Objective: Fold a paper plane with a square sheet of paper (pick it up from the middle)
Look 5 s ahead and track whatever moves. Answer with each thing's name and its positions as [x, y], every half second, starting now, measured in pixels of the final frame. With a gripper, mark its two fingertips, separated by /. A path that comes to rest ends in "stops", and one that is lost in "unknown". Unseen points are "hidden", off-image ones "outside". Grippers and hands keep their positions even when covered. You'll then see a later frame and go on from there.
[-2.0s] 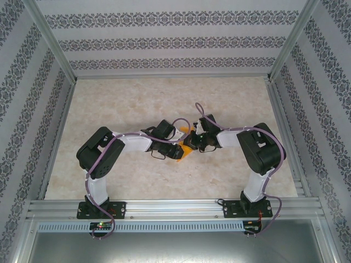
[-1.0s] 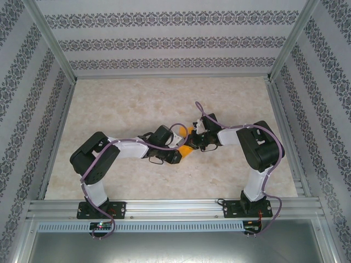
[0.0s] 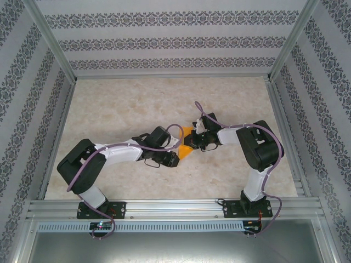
orange folded paper: [188, 141] [188, 141] [188, 141] [188, 140] [188, 140] [188, 140] [188, 140] [188, 140] [188, 140] [188, 139] [188, 134]
robot's left gripper: [176, 163]/[178, 164] [182, 160]/[184, 160] [182, 159]/[183, 160] [182, 159]/[183, 159] [182, 159]/[183, 159] [181, 157]/[184, 159] [178, 141]/[185, 144] [178, 143]/[185, 145] [182, 144]/[186, 145] [184, 144]/[184, 144] [184, 135]/[184, 135]
robot's right gripper: [184, 145]/[184, 145] [184, 145]/[184, 145] [184, 143]/[185, 143] [188, 134]/[189, 135] [198, 123]/[199, 124] [200, 120]/[203, 123] [199, 128]/[204, 132] [200, 133]/[205, 137] stops

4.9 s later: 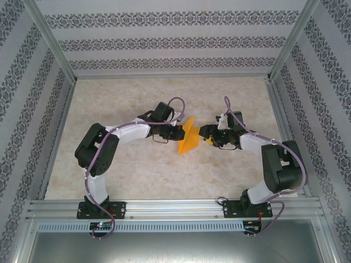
orange folded paper: [188, 136] [186, 125] [183, 119] [182, 118] [184, 118] [188, 117] [198, 124] [184, 135] [178, 141] [178, 142] [178, 144]
robot's left gripper: [184, 137]/[184, 137] [183, 125]/[183, 125] [181, 123]/[182, 123] [181, 121]/[182, 120] [181, 122]/[183, 121] [180, 124]/[186, 122] [169, 123]/[178, 122] [150, 127]/[159, 124] [144, 130]/[154, 126] [149, 135]/[159, 132] [160, 124]/[168, 122]
robot's right gripper: [198, 134]/[203, 139] [195, 132]/[200, 140] [188, 130]/[190, 139] [184, 130]/[185, 137] [187, 128]/[188, 130] [194, 126]/[194, 126] [204, 131]/[204, 131] [188, 142]/[188, 142] [179, 149]/[179, 149] [179, 155]/[179, 155] [180, 156]/[180, 155]

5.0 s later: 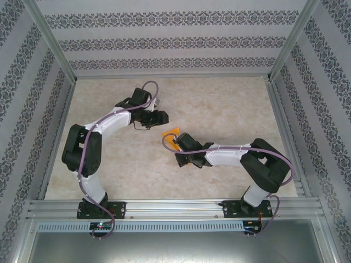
orange folded paper: [178, 144] [179, 143] [179, 142] [180, 141] [181, 140] stops
robot's left gripper: [160, 124]/[168, 122] [175, 130]/[181, 130] [177, 133]/[182, 133] [178, 133]/[183, 133] stops
robot's right gripper: [180, 156]/[180, 155] [181, 155]/[181, 155] [181, 154]/[181, 154] [183, 152]/[183, 152] [185, 150]/[185, 150] [186, 150]/[187, 150] [186, 148]/[188, 148] stops

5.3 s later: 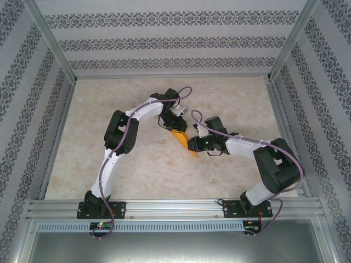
robot's left gripper: [180, 133]/[185, 133] [181, 133]/[185, 133] [181, 133]/[186, 134] [181, 134]/[186, 134] [181, 134]/[186, 134] [181, 134]/[186, 134] [182, 134]/[186, 134] [185, 127]/[190, 128] [181, 131]/[187, 132] [183, 141]/[188, 143] [185, 140]/[190, 141]

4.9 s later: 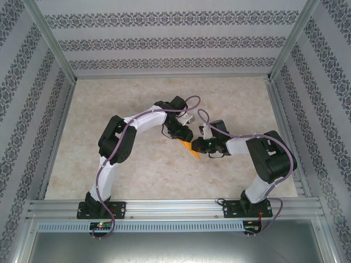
robot's right gripper: [191, 148]/[191, 148] [191, 148]/[191, 148] [191, 148]/[191, 148] [191, 148]/[191, 148] [191, 148]/[192, 148] [195, 150]/[198, 151] [195, 153]/[195, 153] [194, 154]/[194, 154] [195, 154]/[195, 154] [196, 156]/[196, 156] [198, 160]/[199, 160]

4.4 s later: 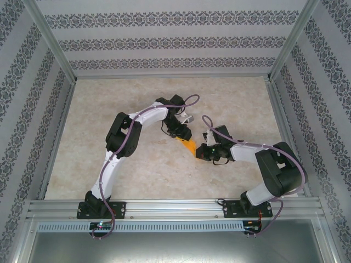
robot's left gripper: [183, 141]/[188, 142] [183, 141]/[188, 142] [183, 141]/[188, 142] [183, 141]/[188, 142] [184, 140]/[188, 140] [182, 137]/[187, 137] [175, 130]/[180, 130] [172, 126]/[177, 126] [168, 116]/[174, 117] [165, 128]/[173, 128] [174, 131]/[182, 132]
robot's right gripper: [196, 156]/[196, 156] [198, 158]/[198, 159] [193, 152]/[193, 152] [190, 149]/[190, 149] [191, 150]/[191, 150] [192, 151]/[192, 151] [192, 151]/[192, 151] [191, 153]/[192, 153] [190, 143]/[193, 144] [193, 140]/[198, 141] [190, 144]/[195, 145]

